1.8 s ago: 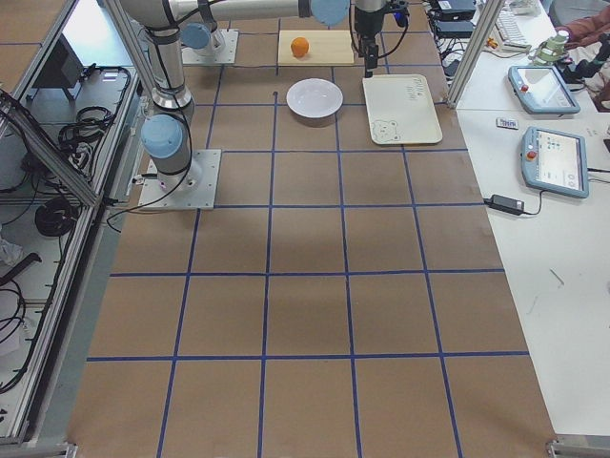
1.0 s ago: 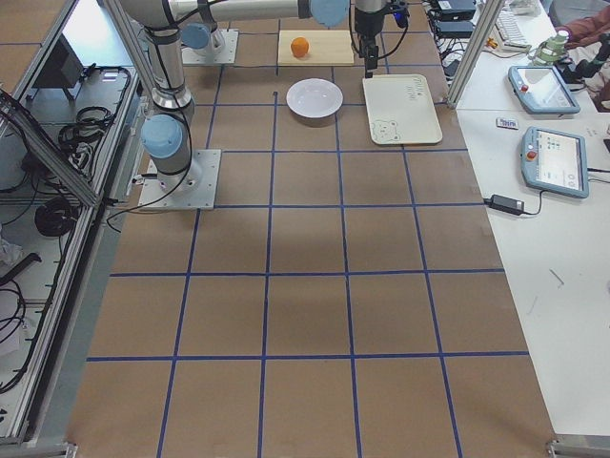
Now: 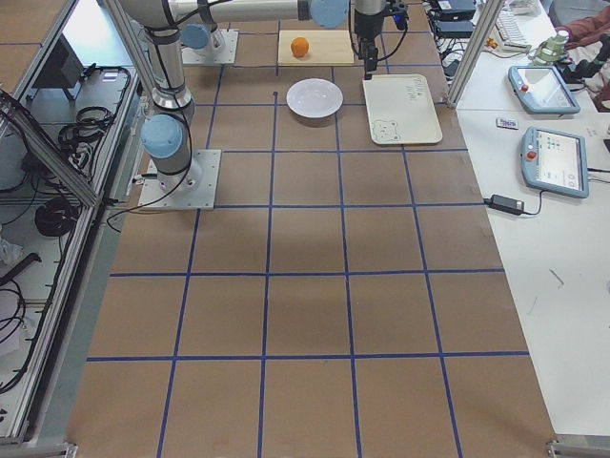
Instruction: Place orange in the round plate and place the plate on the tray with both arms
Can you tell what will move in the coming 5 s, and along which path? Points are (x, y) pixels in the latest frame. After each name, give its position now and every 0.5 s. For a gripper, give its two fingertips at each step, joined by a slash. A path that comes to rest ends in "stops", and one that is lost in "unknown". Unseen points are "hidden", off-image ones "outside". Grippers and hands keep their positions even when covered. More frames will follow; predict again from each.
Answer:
orange: (299, 47) (299, 47) (299, 47) (299, 47) (299, 47) (300, 50) (304, 57) (308, 66) (309, 76) (311, 87) (313, 94)
robot's left gripper: outside outside (318, 1)/(320, 14) (309, 24)/(309, 39) (298, 33)/(299, 48) (297, 41)/(298, 52) (303, 44)/(305, 55) (302, 65)/(308, 76) (305, 85)/(312, 96) (310, 75)/(317, 88) (318, 14)/(322, 28)
robot's right gripper: (363, 61)/(368, 80) (362, 61)/(368, 80) (362, 61)/(367, 80) (362, 61)/(367, 80) (362, 61)/(367, 80) (362, 60)/(367, 79) (362, 60)/(367, 79) (362, 60)/(367, 79) (364, 61)/(369, 80) (365, 70)/(369, 92) (353, 83)/(353, 107)

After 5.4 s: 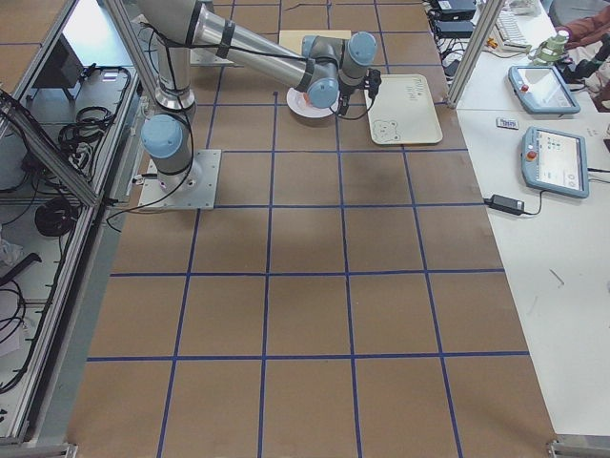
orange: (313, 94) (313, 94) hidden hidden hidden (319, 91) (340, 85) (358, 79) hidden hidden hidden
white round plate: (315, 98) (315, 98) (315, 98) (315, 98) (315, 98) (320, 96) (341, 90) (363, 85) (399, 96) (401, 98) (403, 100)
robot's right gripper: (343, 88)/(339, 111) (330, 94)/(325, 116) (319, 98)/(315, 120) (314, 101)/(309, 122) (314, 102)/(309, 120) (313, 105)/(311, 115) (324, 105)/(323, 106) (358, 100)/(358, 101) (393, 113)/(393, 115) (397, 117)/(396, 119) (408, 114)/(402, 131)

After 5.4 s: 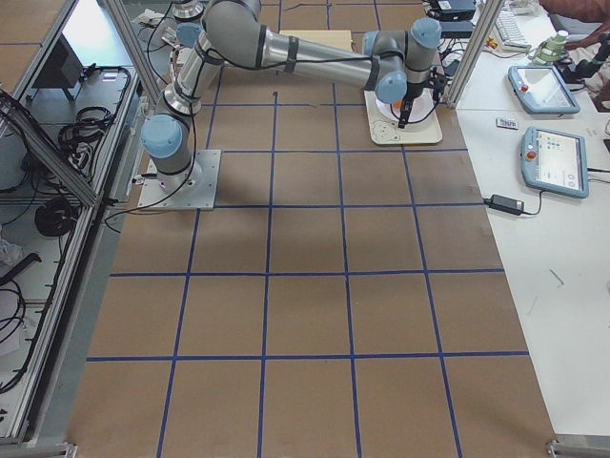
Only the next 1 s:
robot's right gripper: (405, 109)/(401, 128) (371, 75)/(371, 95) (349, 63)/(353, 82)

